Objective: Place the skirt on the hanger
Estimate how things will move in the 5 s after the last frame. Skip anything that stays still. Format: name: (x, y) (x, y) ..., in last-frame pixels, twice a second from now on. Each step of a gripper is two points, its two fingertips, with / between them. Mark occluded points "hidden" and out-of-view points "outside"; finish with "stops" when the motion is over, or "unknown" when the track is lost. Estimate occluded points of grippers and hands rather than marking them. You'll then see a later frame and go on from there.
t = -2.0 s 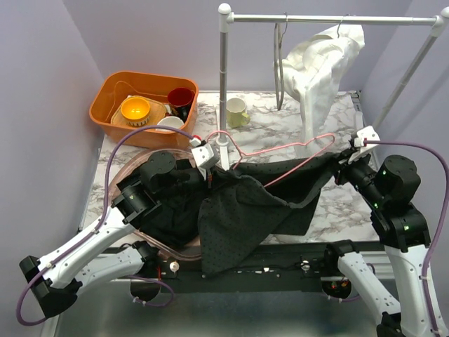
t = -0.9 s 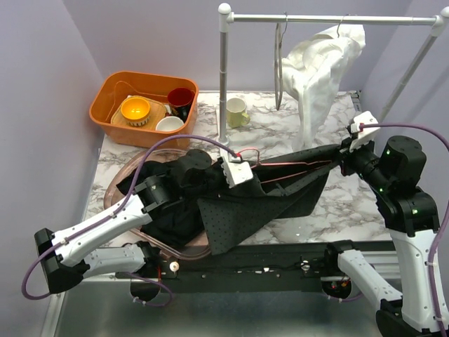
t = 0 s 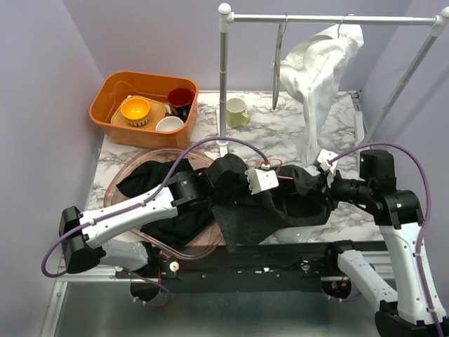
dark dotted skirt: (270, 205) (285, 211) (290, 208) (284, 209) (283, 213) (284, 212) (288, 213) (303, 209) (325, 209) (349, 194) (371, 128)
pink wire hanger: (279, 188) (285, 190) (289, 187) (287, 191) (283, 195) (284, 196) (292, 198) (311, 195) (334, 193) (359, 165) (386, 97)
robot's left gripper: (252, 185)/(252, 185) (267, 188)/(267, 188) (270, 184)/(270, 184) (268, 182)/(268, 182) (261, 189)/(261, 189) (262, 190)/(262, 190) (268, 191)/(268, 191) (244, 166)/(252, 195) (229, 184)/(236, 211) (224, 182)/(233, 210) (223, 181)/(232, 209)
robot's right gripper: (304, 194)/(304, 194) (310, 182)/(310, 182) (306, 204)/(312, 185) (322, 197)/(337, 173) (318, 196)/(330, 169) (309, 210)/(315, 187) (309, 205)/(309, 205) (335, 206)/(335, 206) (361, 215)/(361, 215) (373, 193)/(373, 193) (394, 109)/(394, 109)

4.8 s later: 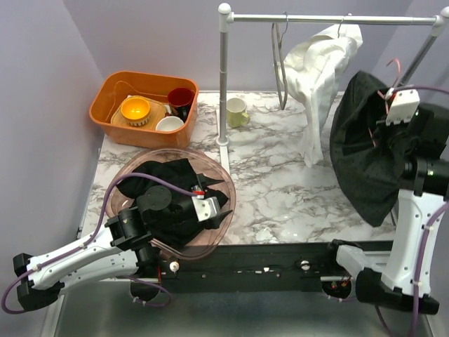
dark dotted skirt: (372, 146) (369, 91) (371, 104) (371, 104) (371, 103) (370, 104) stops
pink wire hanger: (384, 118) (391, 56) (382, 65) stops
plain black skirt: (174, 201) (174, 201) (174, 201) (174, 201) (174, 201) (174, 201) (175, 199) (189, 188) (234, 169) (273, 168) (295, 180)
robot's left gripper: (224, 182)/(233, 210) (221, 179)/(231, 206) (219, 175)/(230, 202) (217, 172)/(232, 193) (199, 182)/(221, 185) (179, 189)/(200, 184) (186, 187)/(186, 187) (195, 138)/(195, 138) (237, 104)/(237, 104) (303, 98)/(303, 98) (286, 141)/(286, 141)
robot's right gripper: (388, 138)/(388, 138) (393, 82)/(393, 82) (382, 91)/(382, 91) (384, 91)/(412, 87) (353, 140)/(387, 122) (310, 198)/(325, 178) (306, 202)/(320, 182) (310, 197)/(324, 175) (312, 191)/(326, 164) (312, 188)/(324, 167) (349, 160)/(349, 160)

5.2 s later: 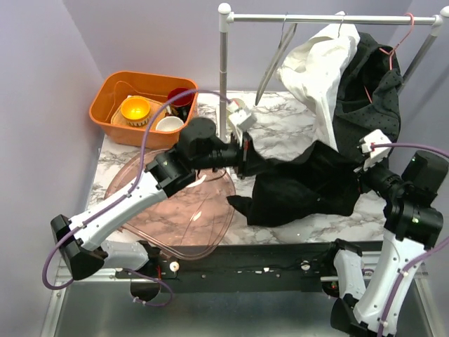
plain black skirt: (300, 187) (285, 206) (282, 210) stops
gray hanger: (276, 60) (276, 60) (276, 59) (276, 59) (277, 58) (278, 60) (280, 61) (281, 56) (282, 48) (284, 87) (316, 169)
robot's left gripper: (274, 167)/(274, 167) (256, 194)/(256, 194) (241, 160)/(254, 169) (231, 88)/(254, 101) (246, 79)/(265, 88) (267, 93)/(280, 104) (248, 101)/(262, 113) (220, 141)/(234, 154) (213, 153)/(228, 167) (213, 155)/(229, 167) (242, 179)/(257, 192)
robot's right gripper: (347, 165)/(347, 165) (325, 194)/(331, 190) (334, 175)/(353, 161) (322, 169)/(338, 154) (308, 142)/(318, 124) (296, 76)/(310, 66) (278, 54)/(297, 51) (283, 59)/(289, 58) (284, 49)/(284, 49) (291, 86)/(291, 86) (323, 175)/(323, 174)

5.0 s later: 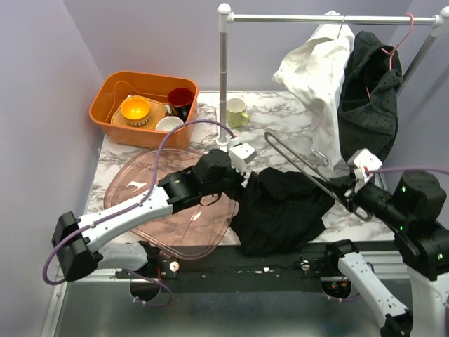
plain black skirt: (282, 210) (282, 209) (280, 208) (279, 207) (275, 205) (271, 202) (264, 197) (256, 192) (256, 192) (254, 193) (254, 196)
gray hanger: (318, 174) (322, 196) (316, 200) (310, 204) (305, 196) (301, 189) (294, 183) (287, 182) (285, 179) (282, 180) (282, 184)
robot's left gripper: (243, 179)/(259, 193) (250, 174)/(264, 189) (253, 176)/(253, 176) (252, 170)/(252, 170) (252, 172)/(252, 172) (267, 171)/(267, 171) (273, 168)/(273, 168) (281, 164)/(281, 164) (267, 161)/(274, 181) (250, 156)/(253, 183) (265, 165)/(262, 187)
robot's right gripper: (325, 178)/(325, 178) (332, 206)/(332, 206) (327, 213)/(327, 213) (320, 207)/(320, 207) (323, 204)/(323, 204) (307, 196)/(307, 196) (301, 186)/(301, 186) (298, 181)/(298, 181) (294, 176)/(294, 176) (292, 179)/(292, 179) (293, 182)/(293, 182)

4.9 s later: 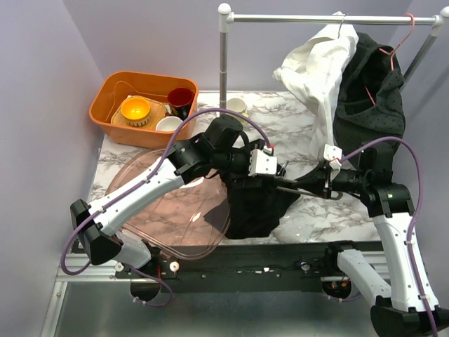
plain black skirt: (254, 195) (253, 196) (249, 198) (239, 202) (239, 202) (240, 202) (240, 202) (246, 199) (253, 192) (255, 187) (256, 185)
gray hanger: (282, 184) (282, 183) (274, 175) (248, 185) (247, 186) (249, 188) (249, 191) (247, 190) (254, 179) (256, 172) (257, 164)
robot's left gripper: (264, 162)/(262, 184) (266, 182)/(266, 182) (259, 180)/(259, 180) (228, 196)/(228, 196) (229, 194)/(229, 194) (233, 194)/(233, 194) (232, 197)/(232, 197) (226, 196)/(226, 196) (232, 183)/(232, 183) (230, 180)/(230, 180) (228, 168)/(228, 168)
robot's right gripper: (293, 182)/(293, 182) (295, 182)/(295, 182) (303, 175)/(319, 149) (322, 158)/(348, 141) (290, 186)/(299, 173) (280, 190)/(287, 177) (272, 197)/(276, 186) (288, 182)/(288, 182) (316, 166)/(316, 166) (322, 154)/(322, 154) (321, 155)/(321, 155)

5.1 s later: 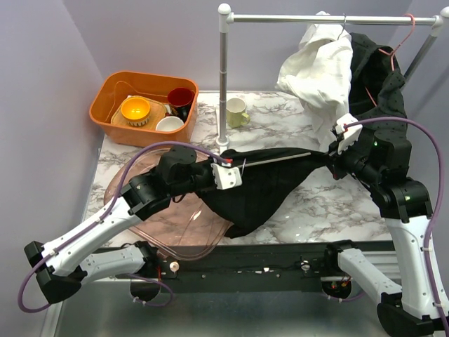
plain black skirt: (257, 185) (260, 183) (267, 181) (267, 188) (266, 194) (267, 202) (274, 205) (282, 194) (290, 183) (292, 179) (290, 179)
gray hanger: (257, 163) (266, 160) (278, 161) (281, 169) (279, 180) (277, 190) (279, 191) (284, 178) (288, 166) stops
robot's left gripper: (228, 168)/(228, 168) (234, 166)/(234, 166) (243, 167)/(243, 167) (248, 176)/(248, 176) (254, 188)/(254, 188) (254, 202)/(254, 202) (255, 203)/(255, 203) (242, 154)/(251, 181) (237, 160)/(255, 180) (248, 159)/(248, 159) (229, 149)/(234, 151)
robot's right gripper: (321, 155)/(321, 155) (321, 156)/(321, 156) (322, 154)/(322, 154) (306, 167)/(306, 167) (300, 207)/(304, 189) (309, 201)/(315, 177) (298, 210)/(297, 194) (304, 199)/(304, 198) (307, 184)/(307, 183) (310, 183)/(310, 183) (312, 184)/(312, 184)

